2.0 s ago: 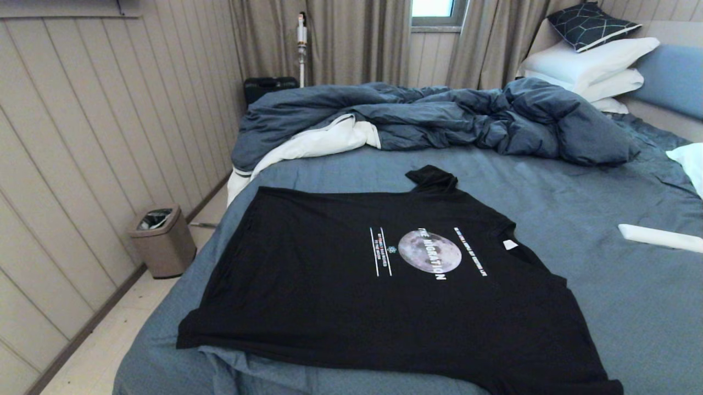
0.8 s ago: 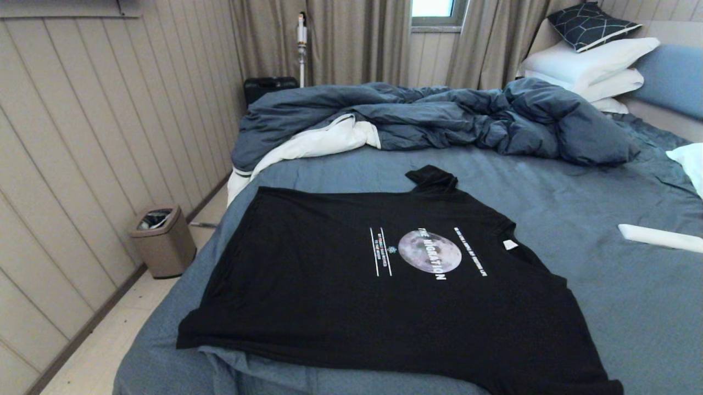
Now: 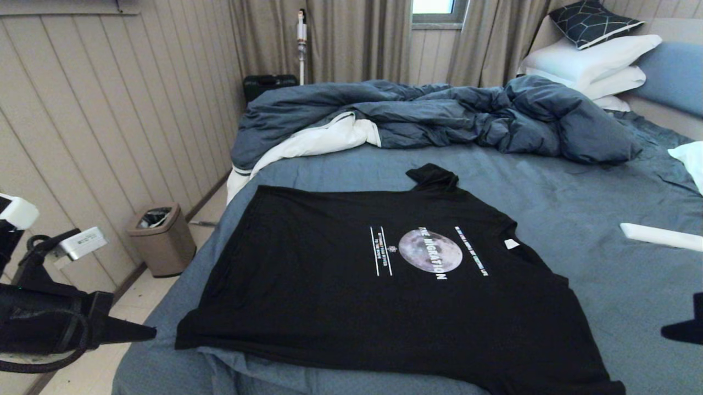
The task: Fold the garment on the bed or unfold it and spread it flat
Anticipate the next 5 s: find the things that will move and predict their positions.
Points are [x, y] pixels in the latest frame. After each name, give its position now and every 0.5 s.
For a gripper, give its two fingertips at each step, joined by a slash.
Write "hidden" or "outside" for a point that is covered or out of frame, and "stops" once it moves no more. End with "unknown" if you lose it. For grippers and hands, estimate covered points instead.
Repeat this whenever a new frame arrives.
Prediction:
black T-shirt with moon print: [393, 285] [393, 285] [393, 285] [393, 285] [393, 285] [393, 285] [393, 285] [393, 285] [393, 286] [392, 288] [393, 302]
robot's left gripper: [149, 346]/[150, 345] [157, 353]/[159, 353] [160, 354]/[161, 354] [162, 352]/[163, 352] [164, 351]/[165, 350] [165, 357]/[179, 352] [171, 352]/[204, 337] [179, 348]/[218, 330] [191, 345]/[213, 333] [193, 356]/[194, 355] [179, 374]/[180, 373]
robot's right gripper: [663, 339]/[665, 340] [633, 385]/outside [603, 394]/outside [585, 391]/outside outside [599, 387]/[601, 388] [599, 385]/[601, 386] [602, 386]/[603, 387] [602, 387]/[603, 388] outside outside

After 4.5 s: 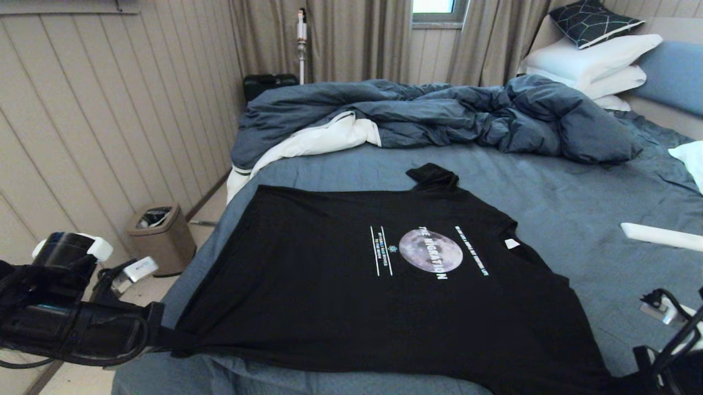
black T-shirt with moon print: [392, 287] [393, 301] [393, 315] [395, 309] [397, 292] [400, 282] [400, 275] stops
robot's left gripper: [194, 355]/[195, 355] [181, 371]/[182, 370] outside [149, 383]/[150, 383] [185, 324]/[186, 324] [206, 306]/[206, 306] [209, 293]/[209, 293] [209, 298]/[213, 295] [196, 295]/[220, 279] [179, 292]/[203, 279] [180, 307]/[181, 306]
robot's right gripper: outside outside outside outside [648, 352]/[649, 352] [585, 309]/[586, 310] [549, 288]/[551, 288] [538, 282]/[546, 285] [531, 273]/[561, 284] [569, 276]/[614, 293] [587, 331]/[638, 348]

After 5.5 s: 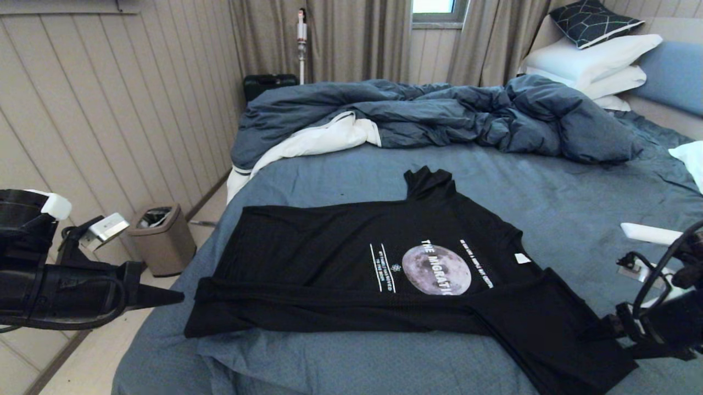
black T-shirt with moon print: [399, 274] [399, 274] [398, 273] [391, 269] [388, 267] stops
robot's left gripper: [180, 309]/[181, 309] [182, 310]/[183, 310] [183, 309]/[184, 308] [184, 297]/[185, 296] [188, 286]/[189, 286] [192, 266]/[192, 265] [196, 249]/[196, 248] stops
robot's right gripper: [576, 346]/[620, 362] [599, 359]/[600, 359] [594, 319]/[595, 319] [564, 260]/[565, 261] [542, 240]/[543, 241] [527, 214]/[528, 215] [513, 207]/[514, 208] [509, 207]/[509, 208] [509, 207]/[510, 208] [512, 207]/[513, 208] [498, 200]/[516, 212]

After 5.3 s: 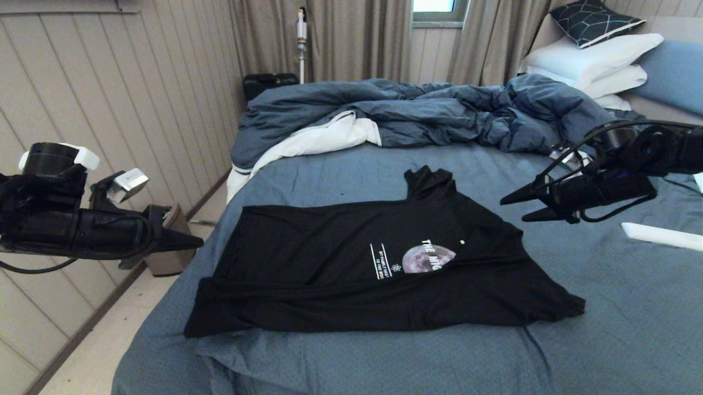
robot's left gripper: [200, 254]/[201, 253] [223, 260]/[224, 260] [295, 270]/[296, 270] [318, 292]/[319, 292] [333, 306]/[334, 306] [328, 306]/[329, 306] [317, 272]/[318, 272] [304, 256]/[304, 257] [309, 276]/[310, 277] [307, 284]/[308, 284] [282, 269]/[282, 270]
robot's right gripper: [500, 205]/[521, 220] [502, 238]/[503, 239] [481, 262]/[482, 262] [468, 271]/[469, 271] [460, 283]/[461, 284] [457, 287]/[458, 287] [456, 290]/[457, 290] [458, 292]/[459, 292] [457, 295]/[458, 295] stops

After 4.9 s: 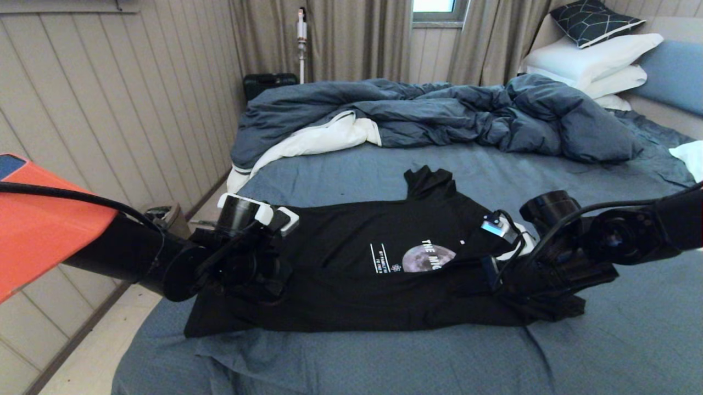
robot's left gripper: [284, 271]/[285, 272] [271, 254]/[271, 255] [250, 218]/[250, 219] [190, 247]/[190, 247] [168, 266]/[191, 258] [189, 291]/[222, 281] [195, 300]/[233, 292] [187, 313]/[228, 305] [196, 315]/[237, 308] [200, 320]/[241, 314] [214, 319]/[230, 317]
robot's right gripper: [457, 299]/[458, 299] [457, 298]/[458, 298] [478, 275]/[479, 276] [545, 245]/[546, 246] [539, 252]/[558, 262] [533, 253]/[562, 270] [529, 255]/[561, 274] stops

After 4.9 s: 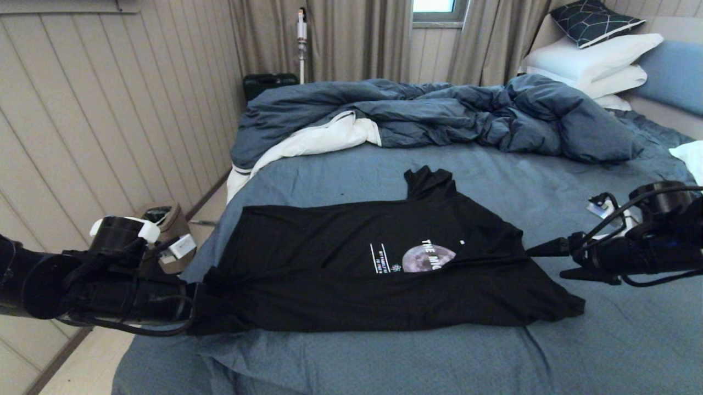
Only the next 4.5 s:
black T-shirt with moon print: [384, 263] [384, 263] [384, 263] [384, 263] [385, 263] [386, 263] [386, 264] [389, 268] [393, 278] [398, 294]
robot's left gripper: [212, 321]/[232, 318] [220, 315]/[221, 315] [220, 316]/[222, 316] [222, 318]/[224, 318] [223, 319]/[224, 319] [228, 324]/[230, 324] [230, 311]/[232, 311] [223, 313]/[225, 313] [203, 320]/[204, 320] [188, 351]/[190, 351]
robot's right gripper: [525, 258]/[559, 278] [525, 257]/[560, 277] [529, 255]/[564, 276] [515, 268]/[549, 287] [518, 277]/[534, 286] [526, 282]/[527, 283] [530, 279]/[531, 280] [544, 292]/[545, 293] [578, 304]/[579, 305] [593, 313]/[594, 315]

